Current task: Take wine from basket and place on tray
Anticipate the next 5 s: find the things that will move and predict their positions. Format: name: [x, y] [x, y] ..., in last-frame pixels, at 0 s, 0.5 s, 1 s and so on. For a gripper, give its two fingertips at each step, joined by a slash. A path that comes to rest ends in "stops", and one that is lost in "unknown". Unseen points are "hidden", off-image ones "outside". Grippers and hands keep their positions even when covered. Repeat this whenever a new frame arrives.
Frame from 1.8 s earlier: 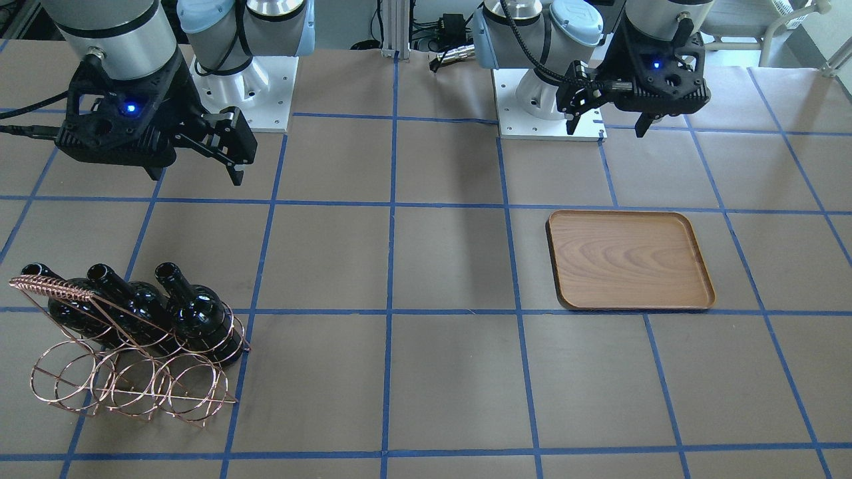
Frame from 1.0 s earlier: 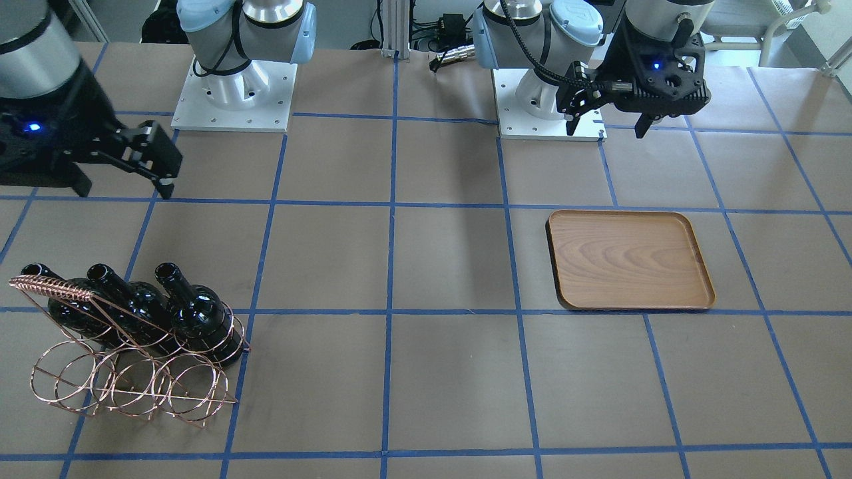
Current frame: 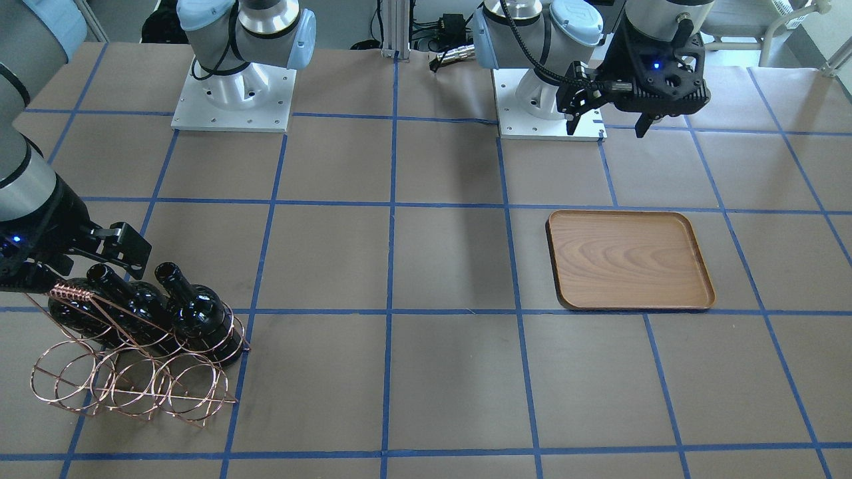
dark wine bottle: [137, 310] [137, 310] [137, 310] [129, 289] [114, 203] [267, 178] [339, 187] [383, 207] [427, 228] stops
robot's right gripper: [152, 266]/[89, 263] [157, 276]/[101, 273] [150, 277]/[123, 276] [128, 270]/[106, 268] [81, 169]/[53, 166] [231, 116]/[206, 111] [393, 158]/[372, 153] [435, 177]/[417, 171] [442, 179]/[423, 172] [435, 195]/[379, 177] [252, 185]/[179, 181]

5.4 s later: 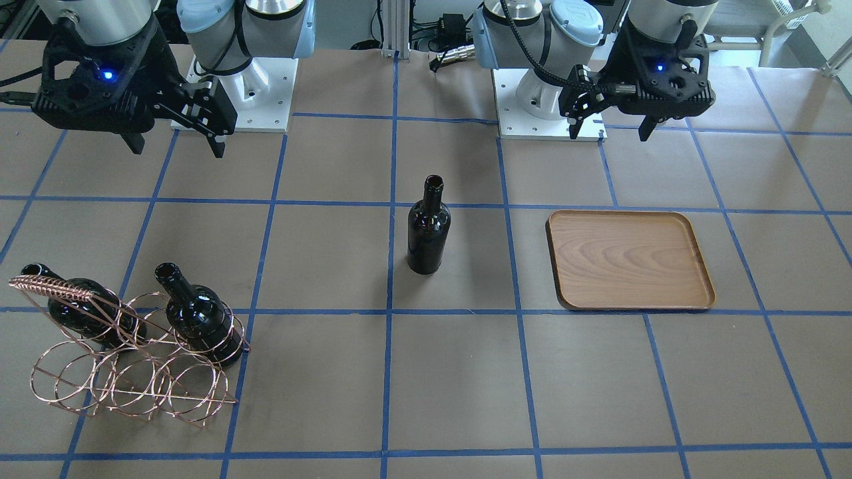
dark wine bottle: [429, 229] [429, 229] [429, 229] [429, 229] [429, 229] [429, 229] [430, 230] [438, 232] [510, 238] [561, 237] [612, 236]
robot's left gripper: [643, 130]/[577, 129] [582, 127]/[517, 119] [510, 132]/[449, 118] [477, 165]/[419, 148] [466, 189]/[416, 173] [459, 192]/[421, 179] [450, 191]/[430, 184] [452, 191]/[434, 185] [515, 199]/[495, 193] [627, 208]/[607, 202] [687, 200]/[668, 194]

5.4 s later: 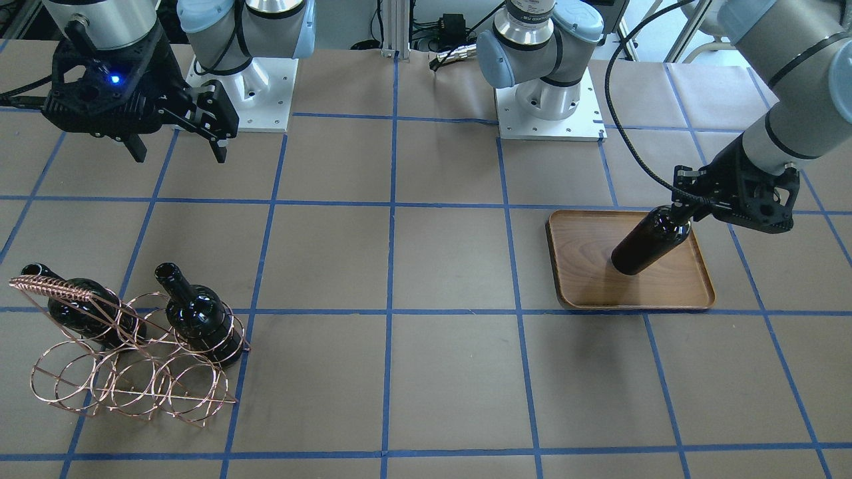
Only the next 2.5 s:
robot's left gripper: [695, 196]/[677, 192] [696, 196]/[676, 192] [717, 186]/[670, 179] [706, 182]/[646, 179] [643, 166]/[580, 162] [616, 149]/[553, 141]

